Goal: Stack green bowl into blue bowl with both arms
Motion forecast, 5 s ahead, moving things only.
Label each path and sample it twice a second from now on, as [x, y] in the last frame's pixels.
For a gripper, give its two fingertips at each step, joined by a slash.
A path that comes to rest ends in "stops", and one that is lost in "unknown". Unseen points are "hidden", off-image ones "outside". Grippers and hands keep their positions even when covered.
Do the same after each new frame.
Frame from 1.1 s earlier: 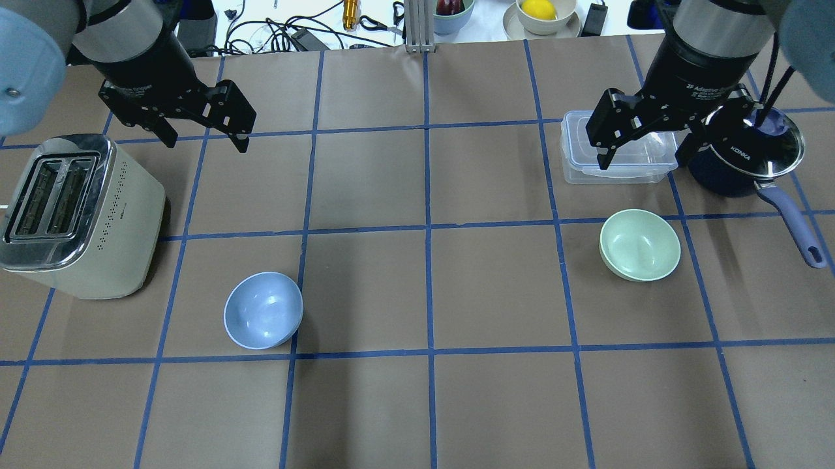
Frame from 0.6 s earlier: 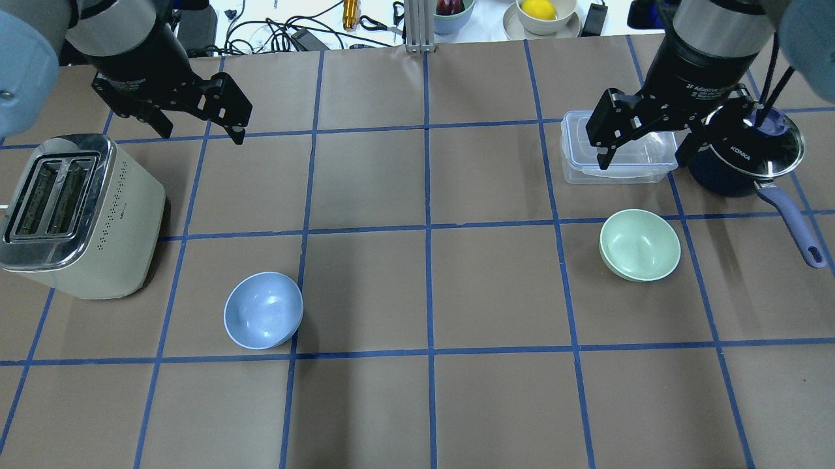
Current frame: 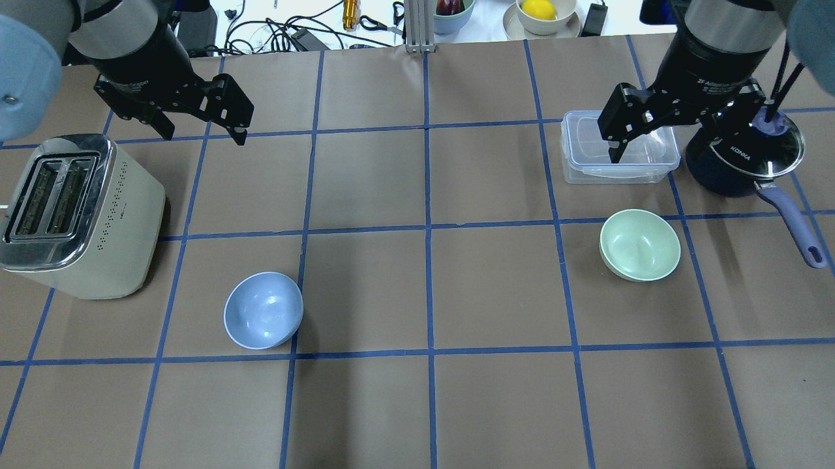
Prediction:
blue bowl: [264, 310] [264, 310] [264, 310] [264, 310] [264, 310] [290, 282] [342, 241] [404, 200] [415, 199] stops
green bowl: [639, 245] [639, 245] [639, 245] [639, 245] [639, 245] [643, 243] [656, 225] [673, 193] [668, 186] [655, 182] [616, 172]
robot's left gripper: [174, 134]/[240, 139] [193, 166]/[258, 167] [249, 255]/[304, 252] [273, 313]/[323, 309] [289, 323]/[322, 320] [315, 296]/[317, 295] [390, 218]/[393, 217] [441, 185]/[444, 184] [446, 195]/[448, 194] [439, 199]/[452, 198] [378, 154]/[429, 149]
robot's right gripper: [616, 158]/[688, 157] [683, 160]/[748, 168] [681, 205]/[736, 211] [660, 237]/[709, 243] [653, 251]/[695, 256] [672, 255]/[676, 256] [690, 234]/[693, 234] [707, 201]/[710, 201] [700, 197]/[703, 197] [685, 192]/[688, 192] [660, 177]/[662, 177]

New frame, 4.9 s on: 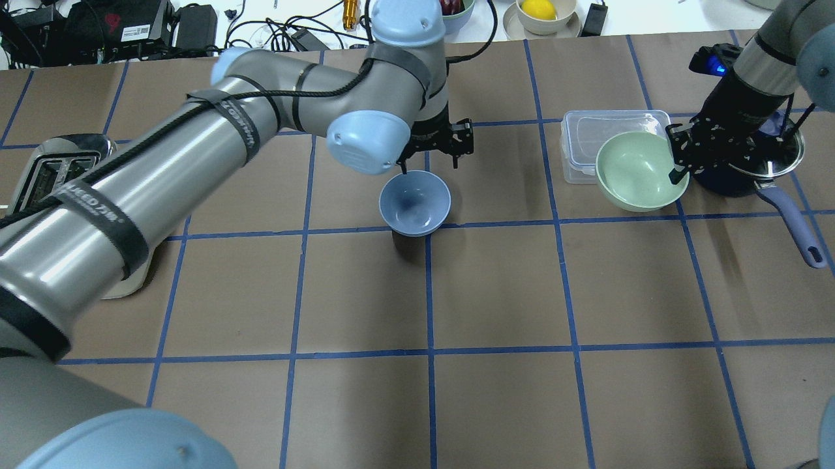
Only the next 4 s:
green bowl: [642, 171] [552, 174] [463, 178] [420, 185] [414, 194] stops
robot's left gripper: [407, 169]/[451, 164] [273, 130]/[330, 126] [158, 115]/[224, 111] [180, 137]/[248, 138] [171, 136]/[238, 138] stops
robot's right gripper: [672, 181]/[675, 182] [591, 170]/[594, 171] [489, 186]/[492, 186] [450, 198]/[453, 198] [446, 204]/[449, 205] [436, 186]/[463, 192] [484, 137]/[536, 148] [567, 141]/[633, 147] [584, 155]/[654, 161]

